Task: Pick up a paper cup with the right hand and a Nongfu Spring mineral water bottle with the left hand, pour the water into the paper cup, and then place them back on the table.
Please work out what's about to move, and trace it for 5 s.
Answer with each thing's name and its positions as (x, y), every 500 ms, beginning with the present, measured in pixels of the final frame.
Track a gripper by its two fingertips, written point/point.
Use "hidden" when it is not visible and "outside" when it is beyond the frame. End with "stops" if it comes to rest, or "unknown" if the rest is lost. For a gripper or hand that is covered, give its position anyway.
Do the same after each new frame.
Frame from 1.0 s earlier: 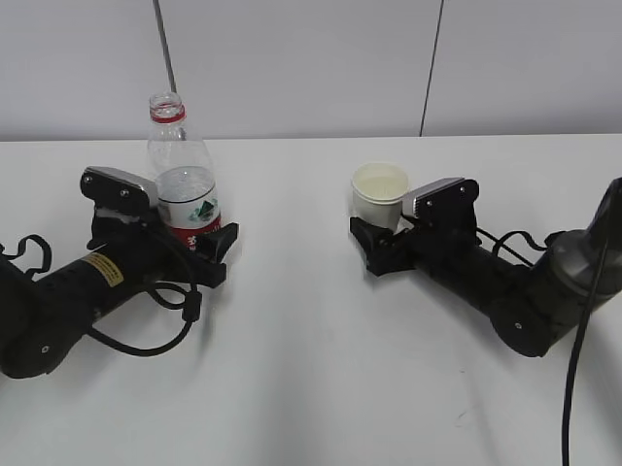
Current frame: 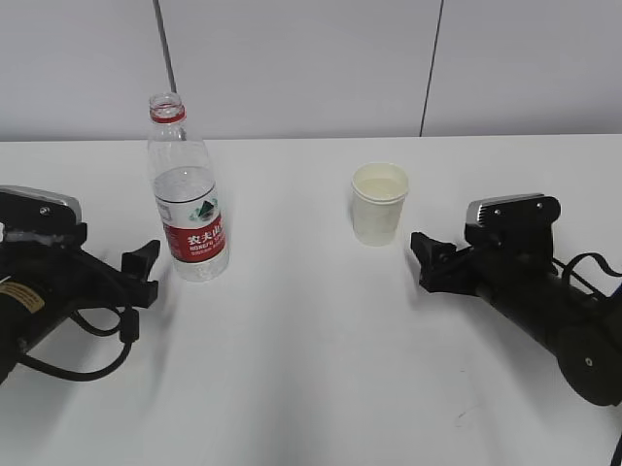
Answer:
robot's left gripper: (97, 235)/(147, 247) (41, 229)/(95, 237) (40, 196)/(93, 202) (37, 173)/(87, 175) (18, 139)/(67, 141) outside/(24, 143) outside outside outside outside outside
robot's right gripper: (418, 240)/(463, 231) (481, 225)/(528, 224) (484, 196)/(532, 197) (480, 199)/(528, 201) (489, 157)/(541, 158) (507, 143)/(562, 140) (528, 155)/(585, 149) (571, 197)/outside outside outside outside

